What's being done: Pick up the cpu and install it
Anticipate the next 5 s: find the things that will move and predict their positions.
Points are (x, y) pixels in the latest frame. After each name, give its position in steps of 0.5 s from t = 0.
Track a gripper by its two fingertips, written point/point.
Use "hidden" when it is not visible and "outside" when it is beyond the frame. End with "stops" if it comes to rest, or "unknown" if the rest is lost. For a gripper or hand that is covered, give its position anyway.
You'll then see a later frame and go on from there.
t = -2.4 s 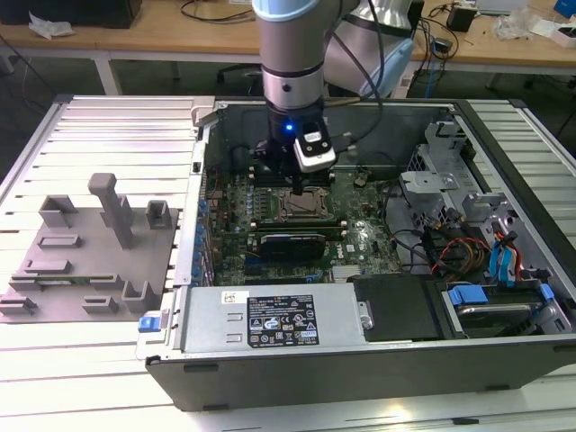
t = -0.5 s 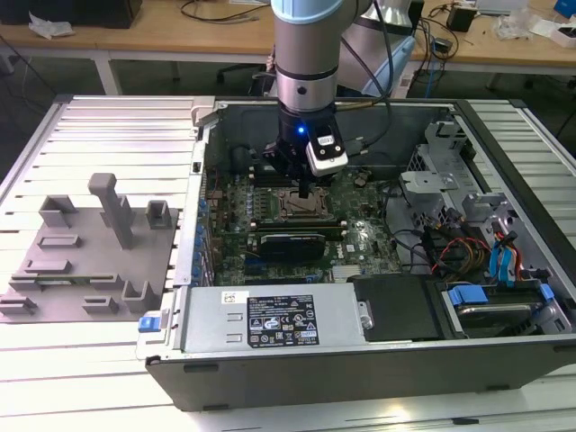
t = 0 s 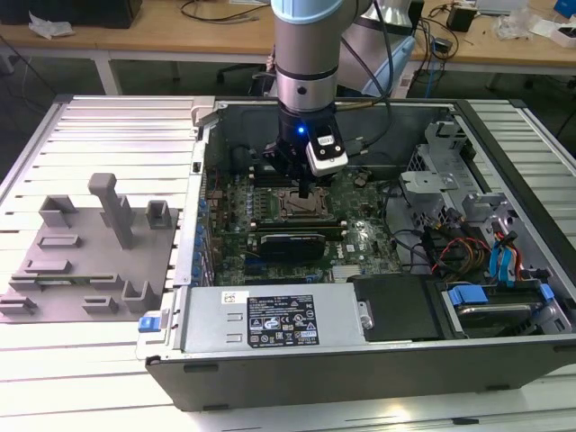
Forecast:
gripper: (304, 196)/(304, 196) (305, 200)/(304, 200) (305, 198)/(305, 198) (310, 204)/(310, 204) (311, 206)/(310, 206) (309, 208)/(308, 208) (301, 210)/(301, 210) (300, 211)/(300, 211) (298, 212)/(298, 212) (295, 213)/(294, 213) (287, 214)/(286, 214)

